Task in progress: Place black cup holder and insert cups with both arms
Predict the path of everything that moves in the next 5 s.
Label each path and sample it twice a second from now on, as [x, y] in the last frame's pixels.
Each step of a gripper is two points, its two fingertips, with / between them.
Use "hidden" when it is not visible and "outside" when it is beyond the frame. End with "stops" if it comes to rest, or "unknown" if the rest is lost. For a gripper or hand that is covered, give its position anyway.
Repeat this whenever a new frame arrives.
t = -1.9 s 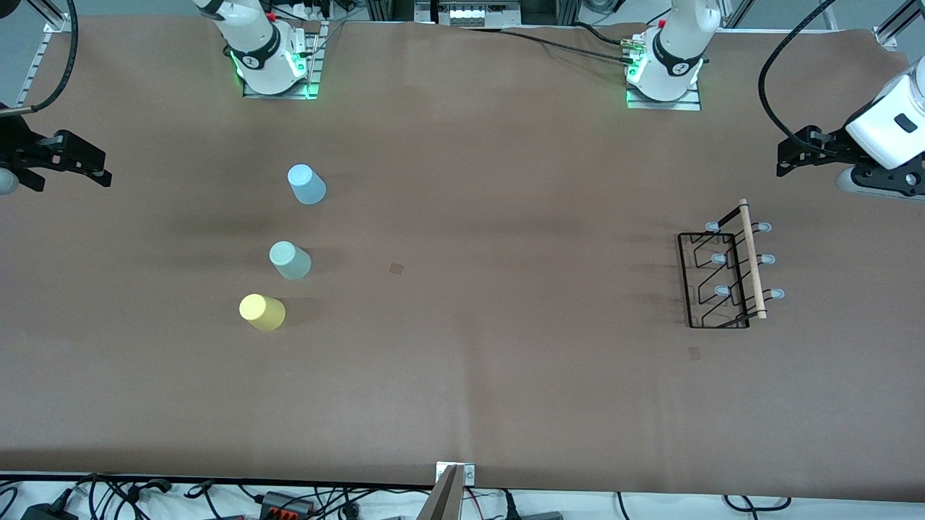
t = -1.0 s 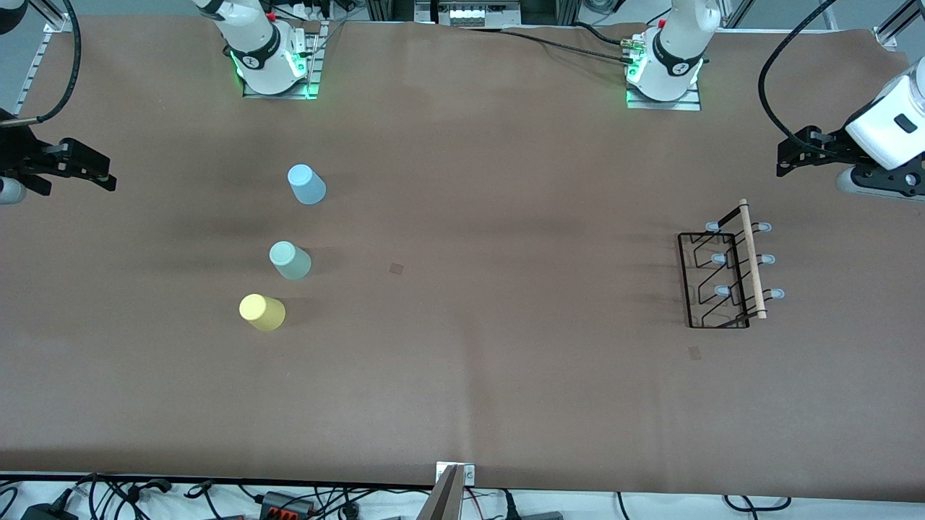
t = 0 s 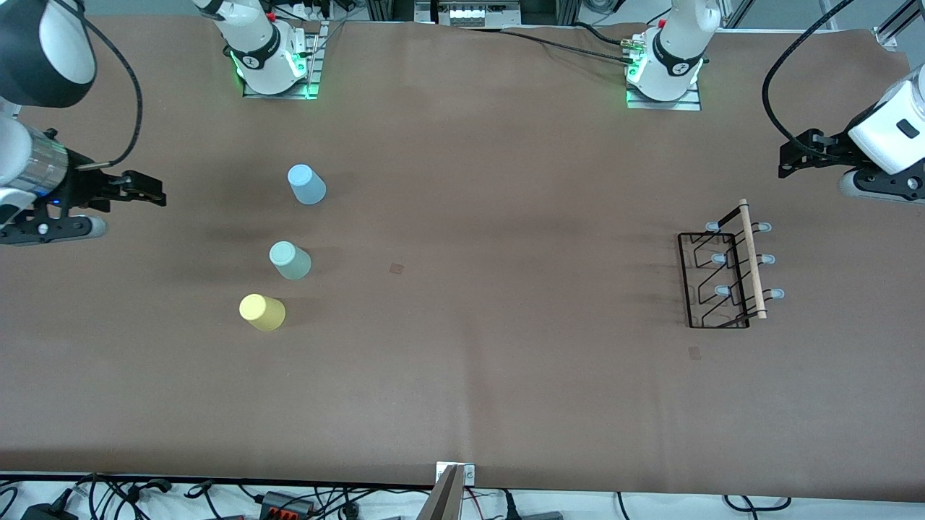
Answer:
black wire cup holder with wooden handle: [727, 272] [727, 272] [727, 272] [727, 272] [727, 272] [728, 269] [695, 255] [602, 235] [527, 227] [505, 225] [496, 227]
pale green cup: [291, 260] [291, 260] [291, 260] [291, 260] [291, 260] [291, 260] [291, 260] [290, 261] [286, 263] [269, 261] [242, 242]
robot's left gripper: [782, 173]/[842, 181] [778, 175]/[836, 183] [754, 227]/[802, 232] [738, 263]/[782, 267] [737, 259]/[763, 262] [743, 259]/[750, 259] [725, 240]/[733, 241] [611, 221]/[619, 222] [521, 210]/[528, 211] [503, 200]/[510, 201] [489, 208]/[500, 209]
robot's right gripper: [111, 207]/[162, 201] [145, 220]/[193, 213] [189, 239]/[232, 234] [236, 257]/[277, 257] [242, 258]/[281, 259] [253, 256]/[291, 257] [261, 255]/[298, 257] [266, 254]/[302, 256] [271, 257]/[297, 258] [247, 252]/[275, 251] [212, 239]/[242, 236]

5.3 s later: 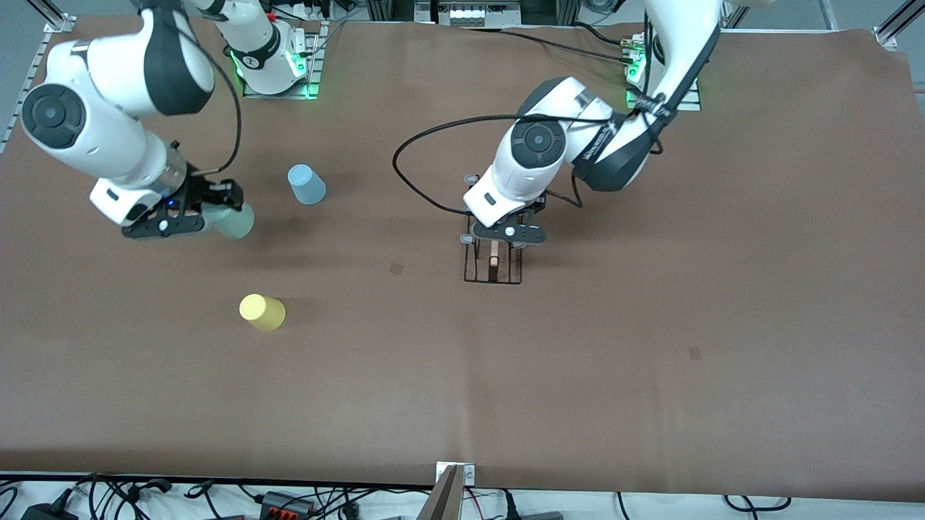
pale green cup: [231, 218] [324, 192] [413, 182] [449, 179] [463, 177] [468, 185] [472, 192] stops
robot's left gripper: [485, 208]/[514, 211] [574, 199]/[627, 204] [715, 221]/[774, 225] [752, 212]/[812, 216] [754, 179]/[810, 182] [767, 180]/[823, 183] [762, 175]/[817, 180] [759, 174]/[814, 179] stops
robot's right gripper: [206, 211]/[237, 208] [301, 176]/[332, 180] [405, 166]/[434, 175] [439, 161]/[466, 170] [453, 160]/[480, 168] [456, 168]/[482, 176] [450, 171]/[488, 182] [354, 203]/[398, 212] [227, 263]/[272, 264] [224, 303]/[264, 302] [236, 312]/[274, 311]

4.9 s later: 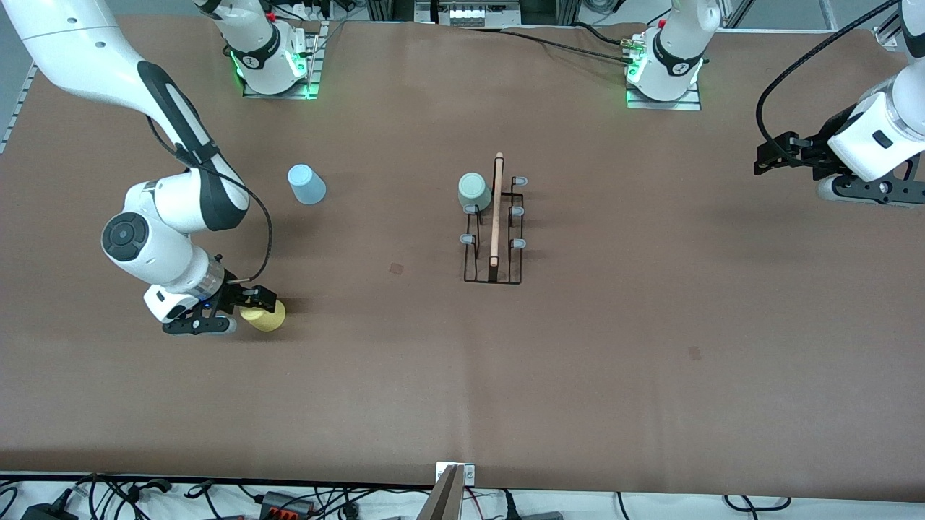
yellow cup: [262, 312] [284, 300] [307, 287] [346, 275] [400, 262] [453, 249] [471, 248] stops
robot's right gripper: [233, 311]/[271, 310] [244, 313]/[276, 311] [255, 304]/[284, 303] [373, 234]/[405, 241] [445, 228]/[476, 235] [455, 237]/[485, 243] [450, 240]/[485, 247] [373, 249]/[418, 262] [145, 222]/[200, 231] [49, 182]/[108, 195] [65, 185]/[122, 193]

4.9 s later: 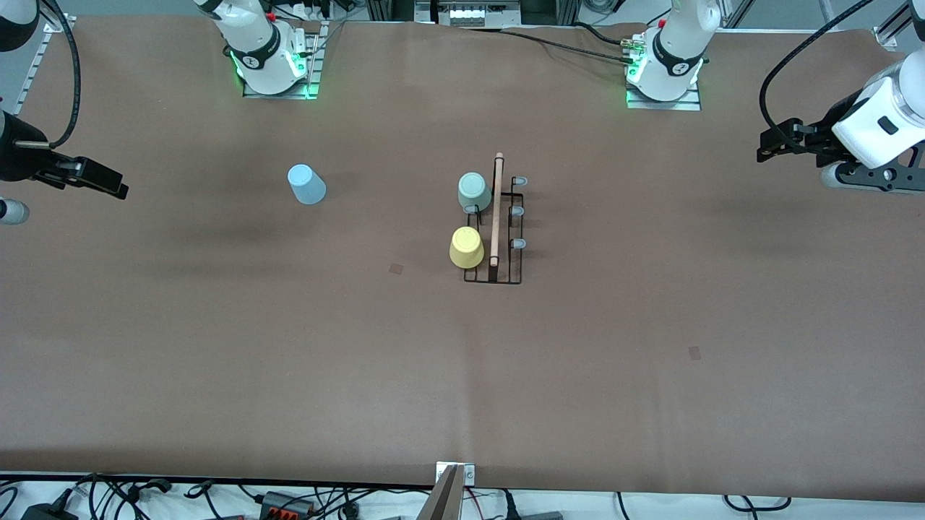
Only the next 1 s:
robot's right gripper: [67, 184]/[123, 193] [47, 182]/[104, 192] [44, 175]/[101, 186]

